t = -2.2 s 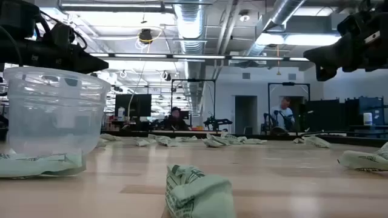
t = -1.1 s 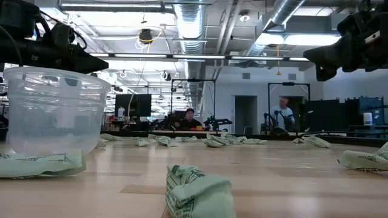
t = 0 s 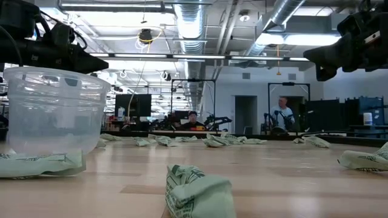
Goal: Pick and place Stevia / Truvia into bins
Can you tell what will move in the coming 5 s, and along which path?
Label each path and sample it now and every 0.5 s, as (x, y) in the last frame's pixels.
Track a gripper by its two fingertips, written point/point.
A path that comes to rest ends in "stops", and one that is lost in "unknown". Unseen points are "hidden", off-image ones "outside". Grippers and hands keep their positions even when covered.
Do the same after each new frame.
robot's left gripper: (108, 66)/(108, 66) (108, 66)/(108, 66) (108, 66)/(108, 66) (108, 66)/(108, 66) (108, 66)/(108, 66) (108, 66)/(108, 66) (108, 66)/(108, 66) (108, 65)/(108, 65) (108, 50)/(108, 50) (106, 34)/(106, 34) (106, 35)/(106, 35)
robot's right gripper: (304, 55)/(304, 55) (304, 55)/(304, 55) (304, 55)/(304, 55) (304, 55)/(304, 55) (304, 55)/(304, 55) (304, 55)/(304, 55) (304, 55)/(304, 55) (304, 47)/(304, 47) (314, 6)/(314, 6) outside (229, 12)/(229, 21)

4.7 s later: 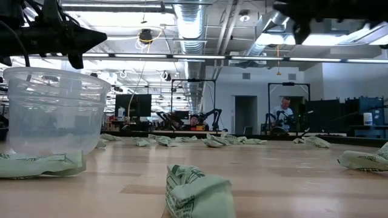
clear plastic tub: (57, 111) (57, 111) (57, 111) (57, 111) (57, 111) (59, 110) (71, 107) (128, 96) (205, 105) (231, 117) (229, 119)
robot's right gripper: (272, 0)/(270, 7) (200, 13)/(201, 23) (139, 39)/(144, 47) (107, 62)/(112, 70) (101, 67)/(107, 75) (97, 92)/(103, 98) (101, 95)/(102, 96) (125, 74)/(125, 75) (210, 86)/(210, 86) (222, 96)/(223, 97) (223, 97)/(224, 98)

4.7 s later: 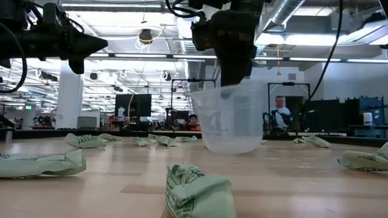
green sweetener packet: (316, 142) (316, 142) (316, 142) (316, 142) (316, 142) (316, 142) (308, 135) (266, 88) (237, 88) (229, 134) (228, 140)
robot's right gripper: (223, 97)/(224, 98) (224, 91)/(225, 93) (258, 71)/(259, 71) (305, 102)/(307, 102) (309, 130)/(311, 129) (314, 149)/(320, 144) (313, 147)/(313, 147) (258, 89)/(258, 89) (233, 47)/(233, 48) (230, 46)/(231, 52) (260, 76)/(261, 77)

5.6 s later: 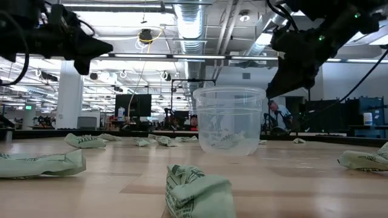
green sweetener packet: (159, 139) (159, 139) (159, 139) (159, 139) (159, 139) (159, 137) (164, 118) (193, 63) (211, 67) (213, 97) (216, 127)
robot's left gripper: (114, 48)/(114, 48) (147, 84)/(147, 84) (162, 116)/(161, 116) (158, 125)/(157, 126) (153, 142)/(152, 143) (154, 144)/(153, 144) (156, 123)/(156, 123) (188, 61)/(188, 61) (212, 67)/(212, 67) (215, 76)/(214, 76) (208, 68)/(204, 63)
robot's right gripper: (265, 96)/(266, 97) (256, 87)/(257, 89) stops

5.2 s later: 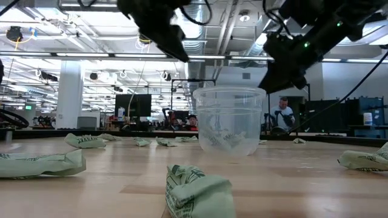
green sweetener packet: (255, 142) (255, 142) (255, 142) (255, 142) (254, 140) (252, 131) (242, 101) (234, 73) (225, 114) (222, 132) (222, 133)
robot's left gripper: (187, 60)/(183, 56) (149, 72)/(145, 69) (138, 84)/(135, 81) (136, 85)/(134, 81) (136, 85)/(133, 82) (134, 87)/(132, 83) (118, 104)/(118, 103) (111, 105)/(114, 106) (110, 105)/(113, 106) (115, 121)/(117, 122) (110, 138)/(113, 139)
robot's right gripper: (256, 95)/(258, 96) (262, 106)/(263, 107) (259, 114)/(260, 113) (254, 140)/(256, 139) (253, 144)/(254, 143) (253, 142)/(254, 141) (239, 109)/(239, 109) (230, 77)/(230, 77) (227, 65)/(227, 68) (239, 79)/(238, 81) (251, 87)/(252, 87)

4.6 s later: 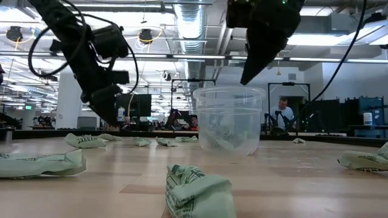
green sweetener packet: (109, 137) (110, 137) (110, 137) (119, 131) (166, 82) (197, 63) (210, 69) (223, 112) (231, 136) stops
robot's left gripper: (113, 125)/(116, 127) (108, 140)/(112, 141) (109, 142)/(110, 143) (123, 134)/(123, 134) (174, 85)/(174, 84) (202, 58)/(202, 58) (214, 79)/(214, 79) (216, 77)/(214, 73) (191, 79)/(188, 74) (127, 84)/(124, 82) (98, 114)/(93, 111)
robot's right gripper: (243, 83)/(243, 84) (250, 86)/(250, 86) (250, 84)/(251, 84) (257, 88)/(257, 86) (275, 96)/(276, 94) (293, 96)/(295, 95) (295, 99)/(297, 99) (292, 97)/(294, 97) stops

